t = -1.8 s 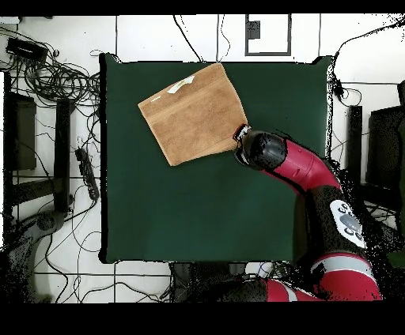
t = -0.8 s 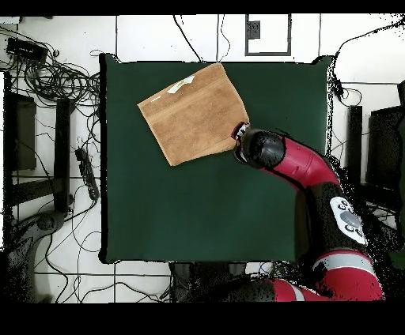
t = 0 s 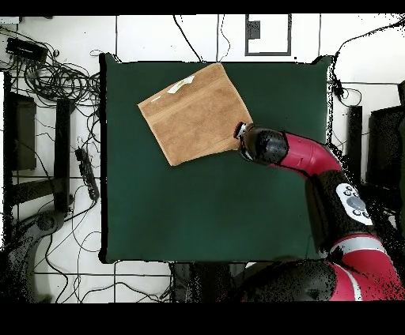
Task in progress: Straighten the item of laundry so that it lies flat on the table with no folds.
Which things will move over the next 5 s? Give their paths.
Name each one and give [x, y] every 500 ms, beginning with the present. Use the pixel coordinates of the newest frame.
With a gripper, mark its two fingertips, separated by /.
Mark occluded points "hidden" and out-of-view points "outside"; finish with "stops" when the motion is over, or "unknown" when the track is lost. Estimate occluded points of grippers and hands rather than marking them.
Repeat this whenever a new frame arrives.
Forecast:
gripper: [249, 131]/[249, 131] [244, 130]/[244, 130] [242, 131]/[242, 131] [243, 129]/[243, 129] [246, 126]/[246, 126] [249, 123]/[249, 123] [251, 117]/[251, 117] [254, 116]/[254, 116] stops

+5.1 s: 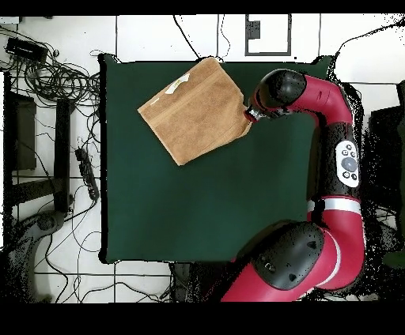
tan towel: [195, 111] [194, 111] [197, 110] [206, 109] [221, 107] [228, 106] stops
gripper: [253, 113]/[253, 113] [251, 110]/[251, 110] [253, 109]/[253, 109] [268, 109]/[268, 109] [284, 100]/[284, 100] [293, 98]/[293, 98] [292, 102]/[301, 94] [294, 103]/[304, 94] [289, 106]/[300, 97] [272, 110]/[286, 106] [250, 116]/[263, 120]

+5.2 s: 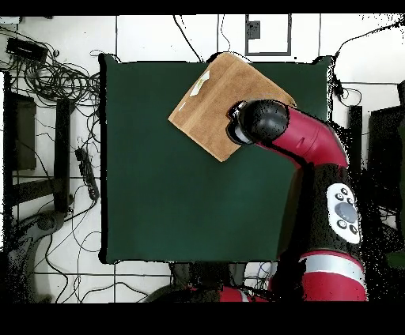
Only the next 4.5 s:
gripper: [243, 115]/[254, 124] [244, 114]/[251, 126] [255, 115]/[261, 127] [265, 123]/[270, 134] [262, 129]/[266, 141] [251, 134]/[255, 145] [243, 131]/[247, 143] [240, 127]/[244, 139] [240, 129]/[243, 142] [239, 131]/[242, 143]

